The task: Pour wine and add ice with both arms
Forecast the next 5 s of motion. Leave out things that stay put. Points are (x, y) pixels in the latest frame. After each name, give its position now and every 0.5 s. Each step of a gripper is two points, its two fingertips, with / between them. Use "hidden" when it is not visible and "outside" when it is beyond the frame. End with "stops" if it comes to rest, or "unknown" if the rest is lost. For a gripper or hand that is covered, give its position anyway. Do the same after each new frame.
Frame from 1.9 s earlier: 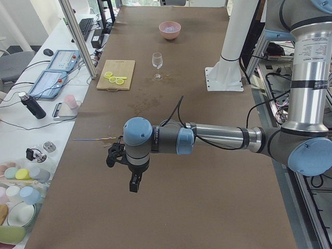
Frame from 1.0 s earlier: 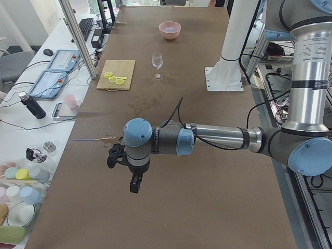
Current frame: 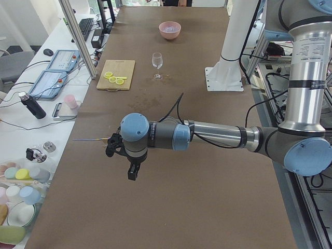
robot's left gripper: (133, 174)/(140, 155) (120, 152)/(128, 135) (128, 139)/(134, 123) (135, 139)/(138, 124) (143, 139)/(144, 124) (148, 135)/(148, 122) (146, 135)/(146, 123) (141, 136)/(141, 124) (139, 136)/(138, 125) (139, 137)/(138, 127) (138, 138)/(137, 128)

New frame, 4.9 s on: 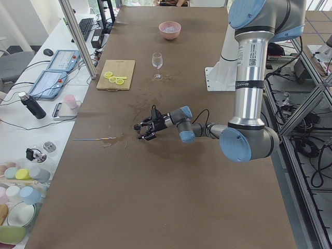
steel jigger: (138, 133) (138, 133) (138, 133) (138, 133) (138, 128) (137, 117) (138, 93) (140, 72) (143, 67) (147, 63) (150, 60)
robot's left gripper: (138, 138)/(137, 128) (137, 139)/(136, 129) (136, 139)/(135, 130) (135, 138)/(134, 132) (134, 132)/(134, 129) (134, 112)/(134, 109) (135, 87)/(136, 84) (136, 76)/(137, 74) (139, 70)/(141, 68) (144, 63)/(145, 61) (147, 64)/(149, 61)

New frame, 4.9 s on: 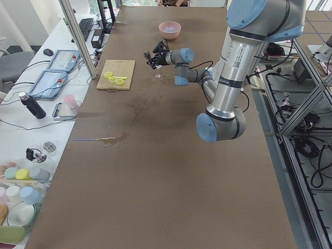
steel jigger: (150, 60) (152, 60) (155, 58) (159, 56) (162, 54) (165, 51) stops
robot's left gripper: (147, 63)/(149, 61) (150, 63)/(151, 61) (154, 60)/(156, 58) (157, 60)/(158, 58) (161, 60)/(162, 59) (163, 56)/(165, 54) (165, 54)/(166, 52) (164, 54)/(166, 52) (162, 56)/(164, 54) stops

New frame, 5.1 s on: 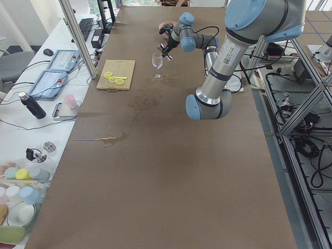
steel jigger: (165, 52) (164, 51) (164, 50) (165, 51) (165, 49) (165, 48) (164, 47) (163, 46) (163, 46) (162, 46) (157, 46)

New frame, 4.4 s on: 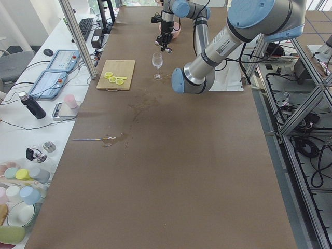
steel jigger: (163, 46) (158, 46) (154, 47) (149, 47) (142, 63) (137, 80) (137, 91) (141, 96) (142, 100) (143, 103) (144, 106)
robot's left gripper: (162, 52)/(164, 51) (162, 53)/(164, 52) (159, 48)/(161, 47) (148, 51)/(149, 49) (140, 64)/(141, 62) (134, 86)/(134, 83) (134, 99)/(133, 96) (139, 102)/(137, 100) (140, 105)/(138, 102) (141, 109)/(139, 107) (143, 113)/(142, 111)

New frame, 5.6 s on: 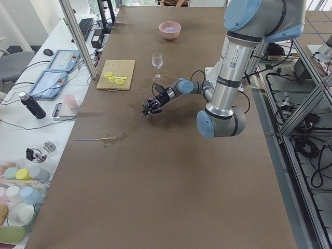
robot's left gripper: (144, 115)/(142, 113) (144, 116)/(143, 114) (145, 116)/(143, 114) (145, 116)/(142, 113) (149, 119)/(142, 112) (150, 118)/(142, 111) (151, 114)/(143, 107) (152, 107)/(145, 100) (151, 95)/(145, 89) (145, 87)/(141, 82) (129, 92)/(131, 87)

